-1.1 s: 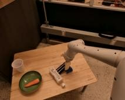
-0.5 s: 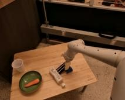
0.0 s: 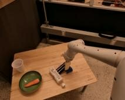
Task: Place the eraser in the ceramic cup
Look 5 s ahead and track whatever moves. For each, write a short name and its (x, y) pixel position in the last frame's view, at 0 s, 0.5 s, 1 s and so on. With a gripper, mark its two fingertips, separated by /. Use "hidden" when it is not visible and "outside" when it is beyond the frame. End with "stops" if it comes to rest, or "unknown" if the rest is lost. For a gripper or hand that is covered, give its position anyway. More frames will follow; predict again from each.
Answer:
black eraser with white stripes: (63, 67) (63, 67) (63, 67) (63, 67) (63, 68) (63, 68) (62, 67) (62, 62) (59, 55) (50, 50) (40, 49)
robot's right gripper: (65, 68)/(61, 56) (65, 68)/(61, 56) (63, 68)/(58, 57) (59, 72)/(52, 62) (59, 75)/(53, 65) (60, 74)/(55, 65) (57, 71)/(55, 68) (56, 64)/(55, 64) (54, 55)/(54, 54) (46, 49)/(45, 48) (32, 50)/(32, 49)

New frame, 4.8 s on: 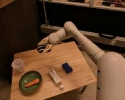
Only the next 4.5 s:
black eraser with white stripes: (44, 49) (35, 50) (25, 52) (20, 52) (14, 54) (15, 57) (13, 59) (14, 61) (12, 61) (16, 65)
robot's right gripper: (39, 49)/(39, 48) (21, 52)/(21, 51) (20, 52)/(20, 51) (17, 52)/(16, 52) (8, 54)/(7, 53) (9, 56)/(9, 56) (8, 59)/(7, 58) (10, 63)/(5, 58) (12, 65)/(1, 55) (14, 65)/(2, 55)

